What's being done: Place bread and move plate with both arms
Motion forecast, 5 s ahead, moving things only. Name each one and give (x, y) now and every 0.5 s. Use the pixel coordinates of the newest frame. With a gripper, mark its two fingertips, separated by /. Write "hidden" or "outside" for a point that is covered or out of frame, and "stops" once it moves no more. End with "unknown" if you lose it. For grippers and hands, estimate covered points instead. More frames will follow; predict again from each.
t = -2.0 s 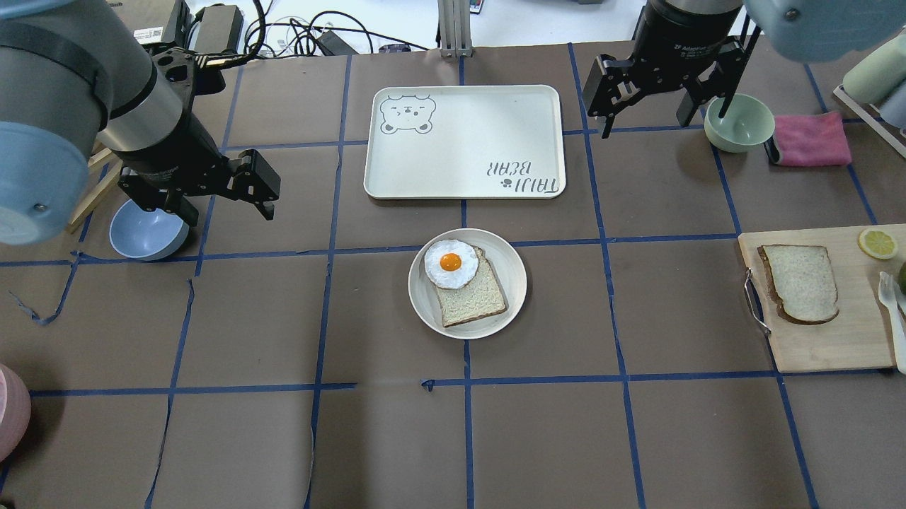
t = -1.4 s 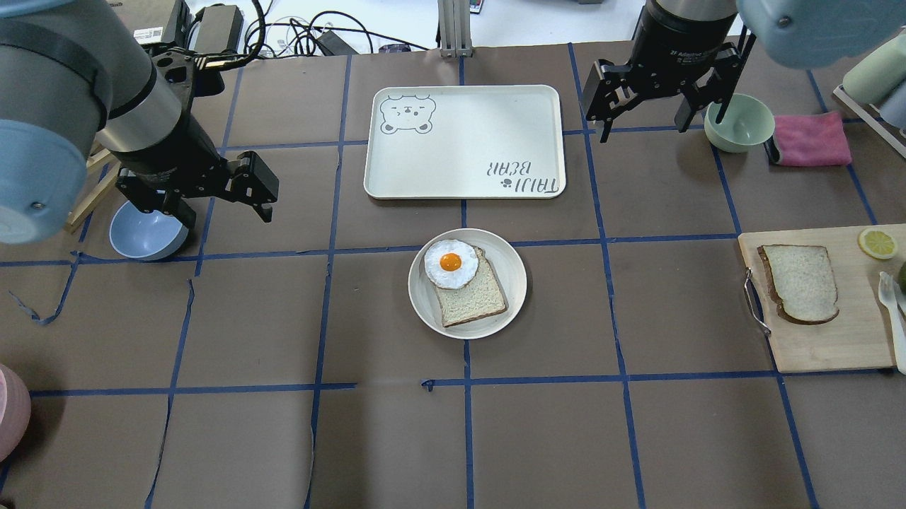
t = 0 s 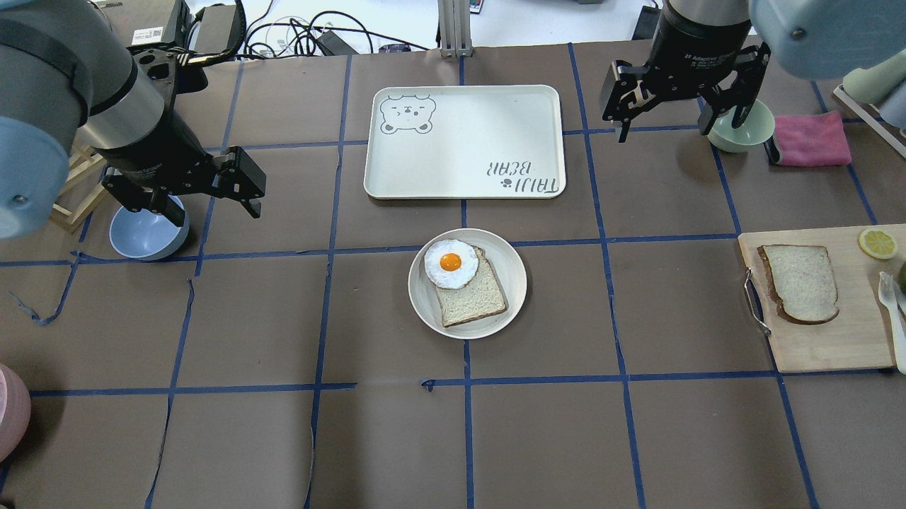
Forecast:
bread slice with dark crust: (800, 283) (800, 283) (800, 283) (800, 283) (800, 283) (800, 283) (803, 283) (811, 283) (814, 282) (753, 265) (682, 245)
robot's right gripper: (623, 137)/(699, 130) (634, 152)/(708, 146) (719, 211)/(788, 208) (748, 260)/(806, 255) (753, 268)/(802, 262) (768, 275)/(805, 270) (766, 277)/(802, 273) (778, 279)/(787, 278) (785, 276)/(788, 276) (788, 271)/(792, 271) (741, 221)/(745, 220)

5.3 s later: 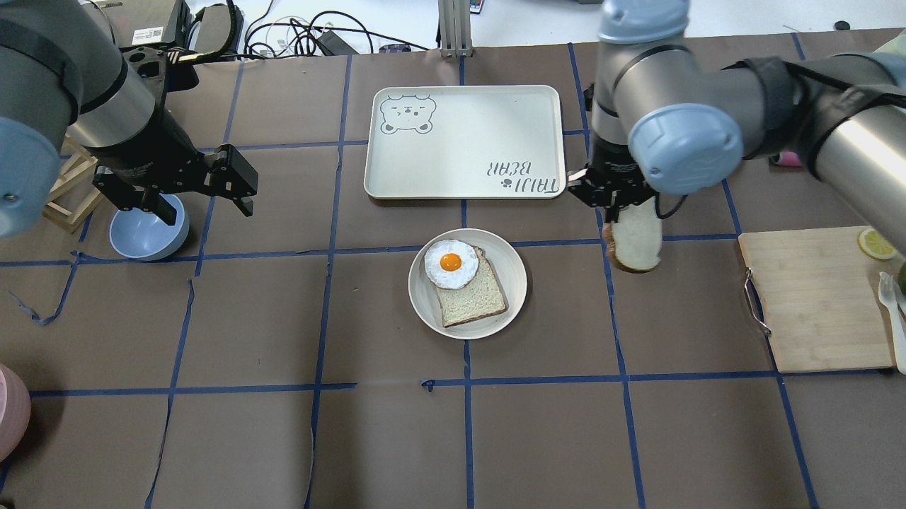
bread slice with dark crust: (634, 232) (546, 244) (462, 256) (463, 261) stops
robot's left gripper: (177, 220)/(248, 211) (178, 219)/(248, 211) (178, 219)/(248, 211) (177, 220)/(248, 211) (177, 220)/(248, 211) (178, 220)/(248, 212) (180, 223)/(250, 215) (199, 221)/(264, 210) (283, 231)/(336, 213) (345, 255)/(389, 239) (375, 279)/(417, 266)
robot's right gripper: (612, 216)/(615, 216) (455, 242)/(458, 242) (447, 252)/(450, 251) (447, 257)/(450, 256) (447, 262)/(454, 260) (419, 242)/(462, 233) (464, 210)/(523, 202) (521, 178)/(592, 170) (571, 152)/(643, 141) (632, 133)/(709, 117) (649, 120)/(727, 109)

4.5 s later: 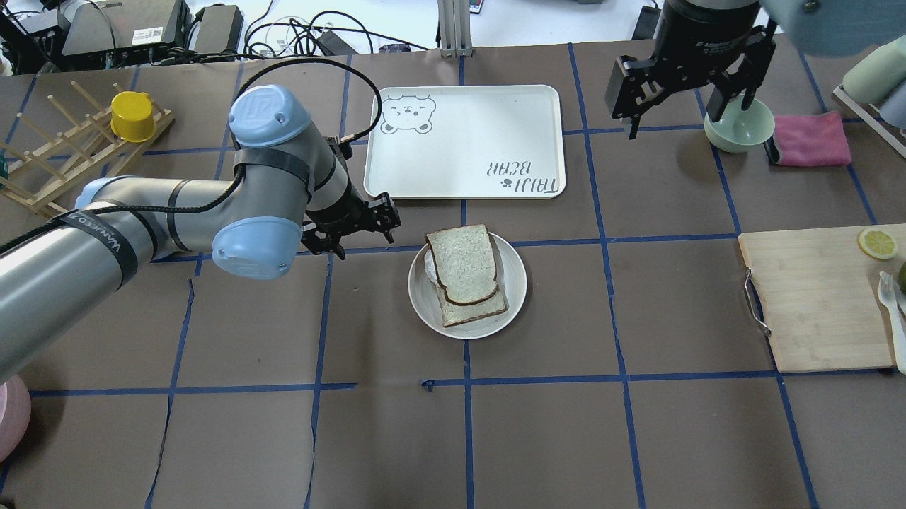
bread slice with dark crust: (463, 264) (463, 264) (461, 265) (458, 263) (462, 245) (460, 217) (458, 186) (464, 148) (470, 115) (474, 118) (477, 121)
round white plate: (467, 283) (467, 283) (466, 284) (462, 282) (464, 265) (462, 238) (460, 207) (463, 165) (467, 129) (472, 134) (478, 139)
square pale bread slice: (469, 288) (469, 288) (467, 289) (463, 288) (465, 268) (464, 241) (462, 209) (465, 168) (469, 134) (475, 139) (481, 144)
fried egg: (450, 263) (450, 263) (450, 263) hidden hidden hidden (446, 187) (451, 147) (456, 114) (458, 120) (460, 127)
robot's left gripper: (345, 255)/(388, 239) (375, 278)/(416, 265) (384, 300)/(421, 290) (406, 296)/(413, 294) (410, 275)/(413, 274) (411, 246)/(413, 246) (401, 209)/(403, 208) (403, 137)/(405, 136) (414, 133)/(417, 132) (416, 138)/(430, 135) (362, 128)/(406, 114)
robot's right gripper: (632, 133)/(709, 117) (649, 120)/(727, 109) (633, 110)/(708, 101) (629, 111)/(703, 102) stops

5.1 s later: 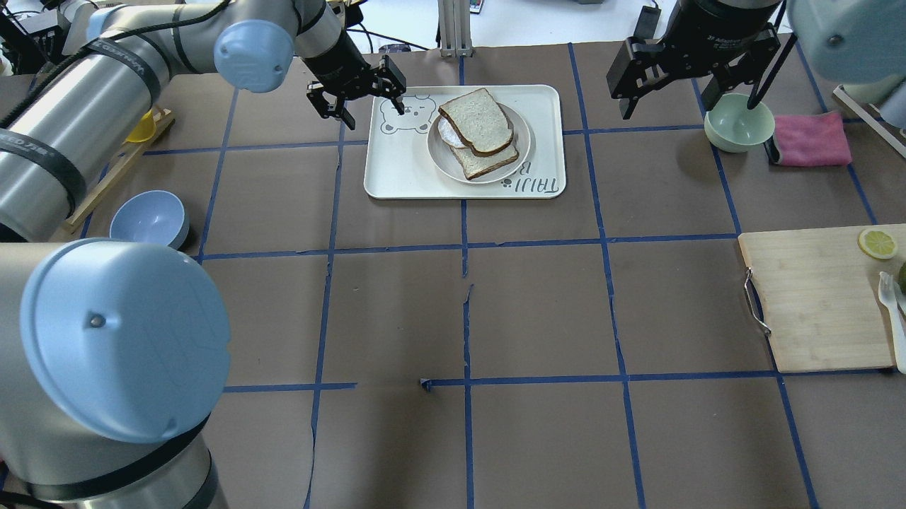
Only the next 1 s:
robot's left gripper: (355, 126)/(399, 111) (291, 110)/(347, 97) (224, 134)/(291, 121)

